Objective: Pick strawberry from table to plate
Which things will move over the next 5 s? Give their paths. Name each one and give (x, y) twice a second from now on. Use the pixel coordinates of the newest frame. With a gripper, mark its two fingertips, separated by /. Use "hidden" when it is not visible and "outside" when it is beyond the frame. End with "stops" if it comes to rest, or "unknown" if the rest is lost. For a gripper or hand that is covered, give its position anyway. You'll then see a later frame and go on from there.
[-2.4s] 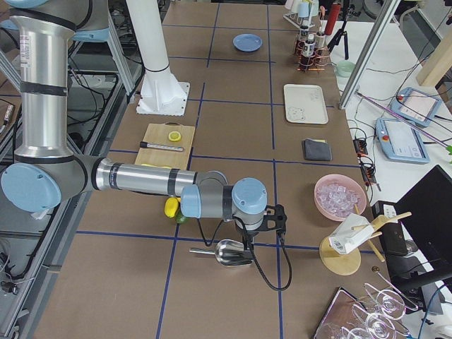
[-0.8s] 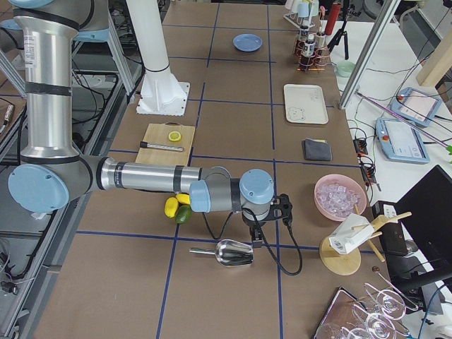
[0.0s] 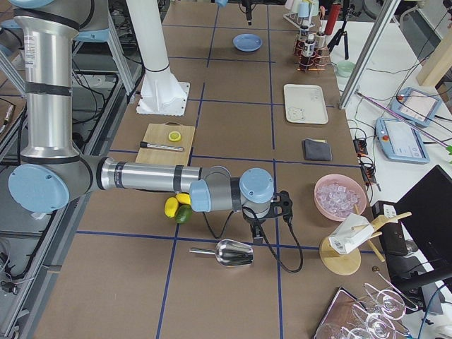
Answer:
blue plate: (247, 42) (247, 42) (247, 42) (247, 43) (247, 43) (247, 44) (246, 43) (247, 40) (253, 57) (253, 71) (252, 86)
robot's left gripper: (248, 21)/(248, 26) (247, 28)/(247, 33) (247, 33)/(247, 38) (247, 35)/(246, 38) (247, 36)/(246, 39) (246, 38)/(246, 39) (244, 37)/(243, 38) (246, 35)/(246, 35) (249, 50)/(249, 50) (248, 68)/(248, 68) (246, 78)/(246, 79)
robot's right gripper: (253, 212)/(256, 237) (253, 211)/(256, 236) (253, 210)/(257, 235) (253, 210)/(257, 235) (254, 210)/(257, 235) (254, 210)/(257, 235) (255, 208)/(259, 233) (257, 205)/(260, 230) (259, 199)/(261, 222) (262, 187)/(263, 209) (262, 182)/(263, 204)

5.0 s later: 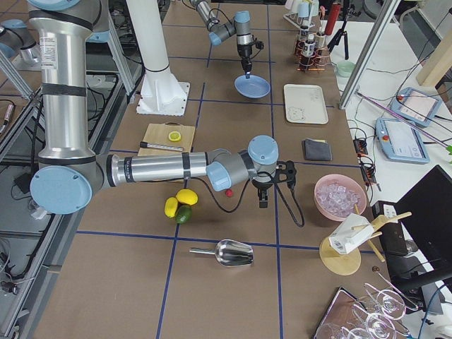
blue plate: (252, 86) (248, 92) (244, 97) stops
red strawberry: (229, 193) (229, 193) (229, 193) (229, 193) (229, 193) (229, 193) (229, 193) (229, 193) (229, 193) (229, 193) (232, 183)
robot's left gripper: (246, 79)/(246, 79) (239, 87)/(239, 88) (236, 88)/(237, 89) (236, 73)/(239, 78) (245, 62)/(247, 66) (251, 54)/(254, 58) stops
robot's right gripper: (262, 181)/(263, 203) (261, 177)/(262, 199) (260, 175)/(261, 197) (258, 171)/(258, 192) (248, 172)/(249, 190) (236, 178)/(238, 195) (233, 181)/(235, 197) (232, 184)/(234, 199) (231, 187)/(232, 197) stops

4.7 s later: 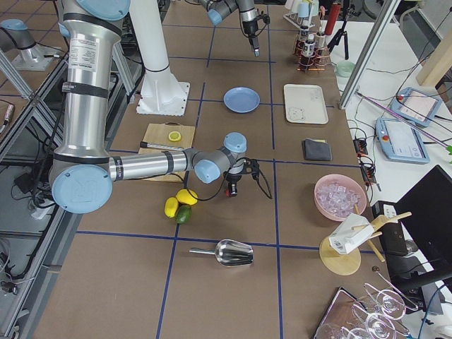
red strawberry: (229, 193) (235, 174) (240, 154) (245, 134) (243, 108) (240, 97) (239, 97) (241, 99) stops
robot's left gripper: (253, 53)/(256, 57) (253, 53)/(256, 57) (258, 47)/(259, 52) (264, 34)/(263, 42) (270, 16)/(266, 25) (270, 6)/(265, 15) stops
robot's right gripper: (230, 187)/(231, 196) (230, 186)/(231, 192) (235, 166)/(235, 172) (249, 128)/(249, 134) (246, 100)/(246, 105) (242, 95)/(242, 99) (241, 95)/(241, 99) (242, 96)/(242, 100) stops

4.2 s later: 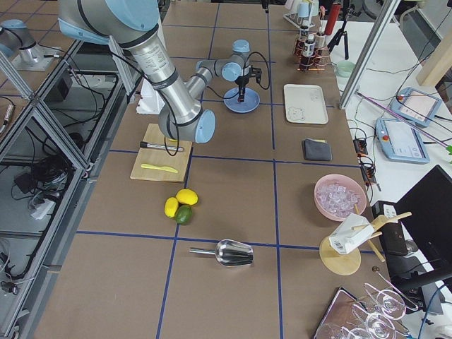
robot's left gripper: (270, 6)/(265, 14) (270, 6)/(265, 14) (270, 6)/(265, 14) (270, 4)/(265, 13) outside/(267, 4) outside/(262, 0) outside/(255, 2) outside/(252, 3) stops
robot's right gripper: (242, 98)/(242, 102) (242, 98)/(242, 102) (243, 94)/(242, 103) (243, 86)/(242, 97) (250, 92)/(252, 104) (262, 123)/(268, 138) (261, 151)/(266, 169) (263, 170)/(266, 191) (264, 198)/(266, 222) (256, 212)/(256, 238) (243, 214)/(242, 239)

